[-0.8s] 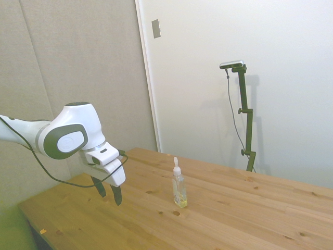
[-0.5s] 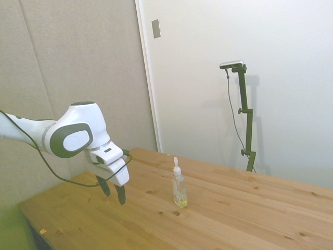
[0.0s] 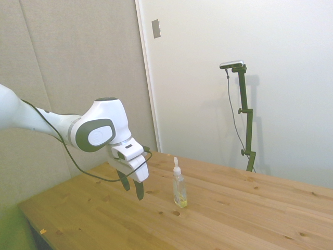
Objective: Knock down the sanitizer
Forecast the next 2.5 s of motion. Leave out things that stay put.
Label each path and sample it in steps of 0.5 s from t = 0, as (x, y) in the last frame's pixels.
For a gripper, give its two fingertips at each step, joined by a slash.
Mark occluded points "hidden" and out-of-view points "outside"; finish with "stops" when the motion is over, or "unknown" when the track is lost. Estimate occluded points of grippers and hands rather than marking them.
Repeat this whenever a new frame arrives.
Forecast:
clear sanitizer pump bottle: (180, 187) (180, 187) (181, 187) (189, 184) (192, 185) (195, 186)
gripper: (140, 196)/(128, 188) (152, 191)/(143, 185) (164, 190)/(161, 188) (186, 181)/(186, 181) (176, 178)/(176, 178) (167, 185)/(162, 182)

